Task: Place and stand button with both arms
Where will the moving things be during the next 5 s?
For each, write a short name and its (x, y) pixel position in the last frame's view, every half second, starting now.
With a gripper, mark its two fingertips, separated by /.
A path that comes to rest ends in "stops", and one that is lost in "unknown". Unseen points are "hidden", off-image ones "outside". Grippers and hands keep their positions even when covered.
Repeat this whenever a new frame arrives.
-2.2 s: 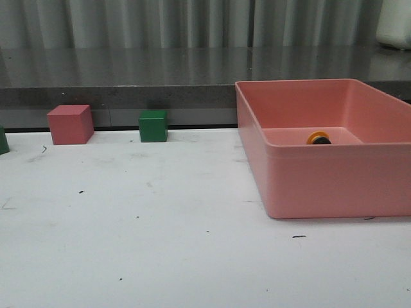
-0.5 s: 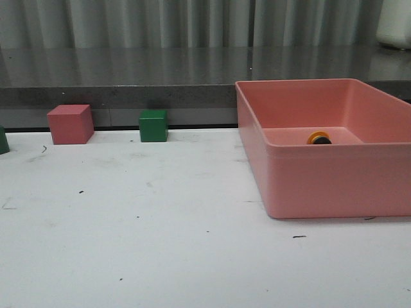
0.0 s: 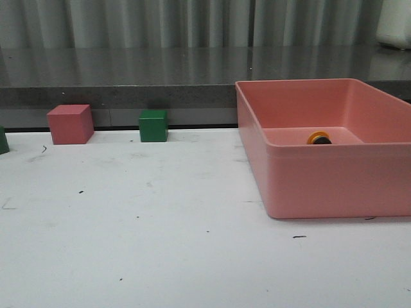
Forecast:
yellow-capped push button: (323, 150) (323, 150) (323, 150) (323, 150) (323, 150) (323, 150) (325, 148) (313, 121) (258, 99) (175, 142) (108, 182)
robot's right gripper: outside outside outside (359, 65)/(405, 66) (334, 122)/(375, 117) (312, 147)/(349, 144) (316, 163)/(340, 163) (314, 133)/(339, 132) (226, 91)/(253, 92) (107, 151)/(140, 150) (91, 194)/(123, 195)

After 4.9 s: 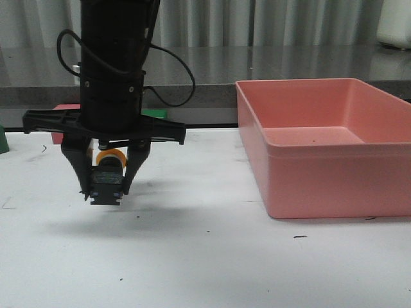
yellow-capped push button: (108, 178) (109, 198) (107, 201) stops
robot's left gripper: outside outside outside outside outside outside outside outside outside (26, 95)/(78, 98) (86, 151)/(135, 154)
robot's right gripper: (91, 190)/(123, 191) (93, 210)/(124, 212) (81, 200)/(121, 202) (53, 14)/(102, 21) outside outside outside outside stops

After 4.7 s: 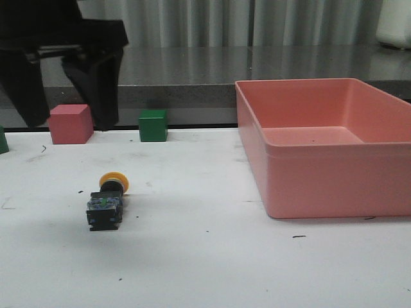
yellow-capped push button: (107, 201) (107, 201) (107, 201) (110, 195) (102, 176) hidden hidden (13, 138) (14, 153) (16, 178) (16, 187)
robot's left gripper: (50, 126)/(103, 128) (95, 165)/(142, 167) (81, 200)/(129, 199) (97, 206)/(132, 204) (106, 174)/(129, 174) (12, 118)/(40, 121) outside outside/(10, 110) (9, 139)/(33, 138) (8, 167)/(32, 168) (5, 181)/(30, 181)

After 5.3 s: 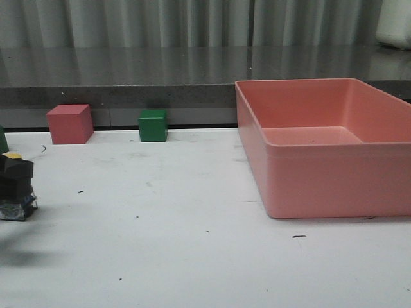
robot's left gripper: (2, 183)/(29, 182) outside/(25, 186) outside outside outside outside outside outside outside outside outside

